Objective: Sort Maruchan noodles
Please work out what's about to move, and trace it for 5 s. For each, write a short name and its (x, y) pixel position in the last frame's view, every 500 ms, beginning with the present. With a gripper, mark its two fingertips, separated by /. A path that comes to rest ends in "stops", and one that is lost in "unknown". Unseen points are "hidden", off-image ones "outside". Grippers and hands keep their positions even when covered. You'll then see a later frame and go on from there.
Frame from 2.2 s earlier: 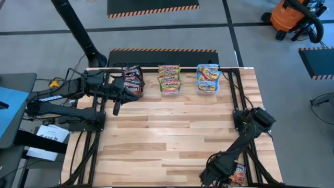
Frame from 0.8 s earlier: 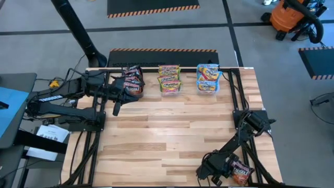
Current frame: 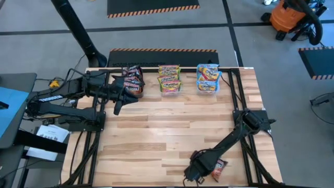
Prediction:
black and orange noodle packet: (217, 169) (197, 151) hidden hidden hidden hidden hidden hidden hidden hidden hidden
robot's left gripper: (138, 98)/(138, 100) (137, 89)/(138, 92) (135, 87)/(137, 89) (133, 88)/(137, 89) (143, 89)/(147, 89) (151, 87)/(155, 87) (155, 84)/(158, 83) (156, 84)/(159, 83) (158, 85)/(161, 84) stops
robot's right gripper: (210, 168)/(210, 168) (197, 151)/(197, 151) (180, 124)/(180, 124) (173, 108)/(173, 108) (170, 101)/(170, 101) (172, 94)/(172, 94) (173, 94)/(173, 94) (175, 93)/(175, 93) (173, 95)/(173, 95) (169, 97)/(169, 97) (167, 96)/(167, 96)

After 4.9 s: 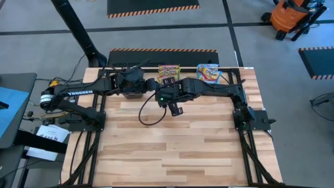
black and orange noodle packet: hidden hidden hidden (155, 92) (146, 87) (138, 84) (135, 85) (133, 86) (132, 86) stops
robot's left gripper: (157, 87)/(160, 86) (158, 87)/(159, 87) (158, 87)/(159, 87) (157, 87)/(157, 87) (148, 86)/(148, 86) (137, 78)/(137, 78) (134, 79)/(134, 79) (128, 79)/(128, 79) (126, 78)/(128, 80) (121, 79)/(124, 82) (120, 80)/(124, 82)
robot's right gripper: (168, 96)/(168, 96) (167, 96)/(167, 96) (167, 96)/(167, 94) (177, 93)/(176, 87) (189, 81)/(190, 75) (190, 72)/(191, 66) (190, 70)/(192, 64) stops

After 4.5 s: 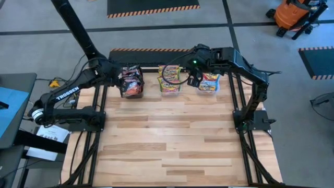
robot's left gripper: (121, 79)/(124, 82) (120, 80)/(124, 82) (119, 76)/(123, 78) (125, 93)/(128, 95) (124, 98)/(127, 99) (127, 94)/(130, 96) (127, 86)/(130, 88) (129, 89)/(132, 91) (129, 89)/(132, 91) (128, 87)/(131, 88) (139, 86)/(141, 87)

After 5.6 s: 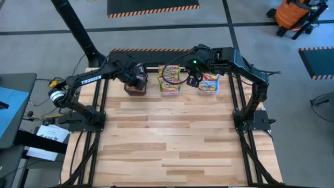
robot's left gripper: (140, 86)/(142, 87) (136, 85)/(138, 86) (138, 89)/(140, 90) (137, 89)/(140, 90) (135, 74)/(138, 75) (134, 83)/(136, 84) (134, 81)/(137, 82) (137, 77)/(140, 78) (139, 82)/(141, 84) (139, 102)/(139, 104) (133, 108)/(133, 110)
robot's right gripper: (188, 69)/(190, 63) (188, 69)/(190, 63) (188, 69)/(190, 63) (188, 69)/(190, 63) (188, 69)/(190, 63) (188, 69)/(190, 63) (188, 69)/(190, 63) (190, 72)/(192, 66) (202, 69)/(204, 63) (203, 81)/(205, 76) (202, 91)/(204, 87)

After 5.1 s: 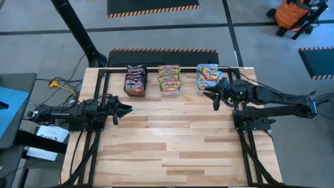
robot's left gripper: (132, 108)/(132, 110) (132, 109)/(132, 111) (134, 113)/(134, 115) (134, 117)/(134, 121) (134, 116)/(133, 120) (134, 116)/(133, 119) (134, 116)/(134, 119) (131, 113)/(131, 117) stops
robot's right gripper: (202, 92)/(204, 88) (204, 100)/(205, 96) (207, 106)/(207, 102) (207, 109)/(207, 105) stops

